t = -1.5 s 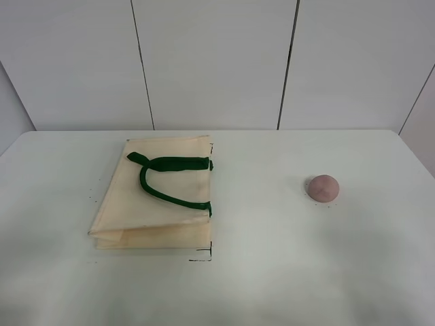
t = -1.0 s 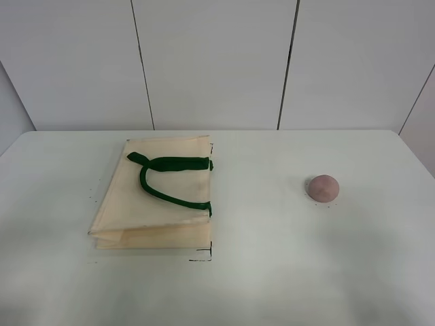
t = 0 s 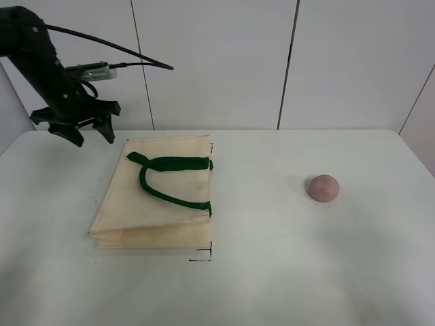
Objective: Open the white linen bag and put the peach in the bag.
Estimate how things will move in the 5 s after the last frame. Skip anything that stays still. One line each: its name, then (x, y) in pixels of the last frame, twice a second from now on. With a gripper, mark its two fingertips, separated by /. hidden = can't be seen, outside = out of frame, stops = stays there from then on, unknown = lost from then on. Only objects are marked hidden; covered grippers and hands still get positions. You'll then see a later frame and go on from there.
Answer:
linen bag with green handles: (158, 194) (158, 194) (158, 194) (156, 194) (154, 193) (152, 183) (156, 184) (159, 184) stops
pink peach: (324, 188) (324, 188) (324, 188) (324, 188) (324, 188) (324, 188) (324, 188) (324, 188) (324, 188) (324, 188) (303, 168)
left gripper: (80, 146)/(111, 143) (103, 162)/(128, 160) (125, 179)/(145, 177) (145, 185)/(150, 185) (133, 130)/(140, 130) (135, 67)/(141, 67) (134, 66)/(140, 67) (132, 66)/(138, 67) (132, 66)/(138, 67) (132, 66)/(138, 67) (131, 62)/(137, 63)
right gripper: outside outside outside outside outside outside outside (324, 168)/(368, 164) (321, 174)/(359, 170) (315, 184)/(344, 180) (294, 169)/(316, 164)

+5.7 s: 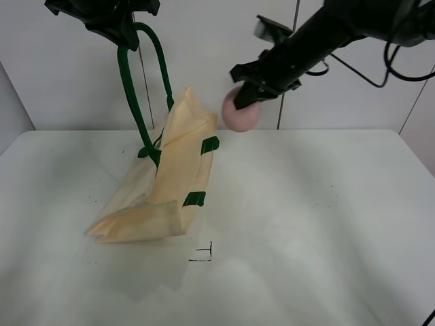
pink peach: (241, 109) (185, 160) (173, 162) (167, 183) stops
right gripper: (237, 108)/(255, 101) (180, 158)/(197, 151) (168, 159)/(182, 152) (157, 163)/(176, 156) (216, 152)/(254, 141) (294, 140)/(335, 137) (342, 175)/(379, 173) (381, 222)/(414, 219) (405, 250)/(434, 246) outside outside

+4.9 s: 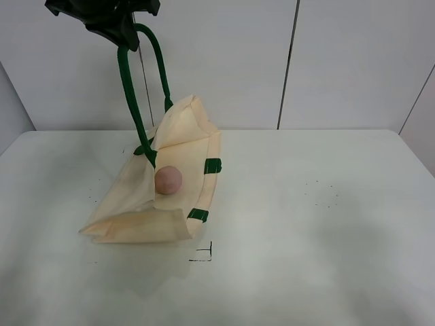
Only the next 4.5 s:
linen bag with green handles: (160, 181) (163, 195) (161, 198) stops
left gripper: (129, 50)/(135, 52) (150, 88)/(157, 90) (157, 139)/(175, 141) (136, 139)/(163, 143) (86, 137)/(116, 138) outside outside outside outside outside

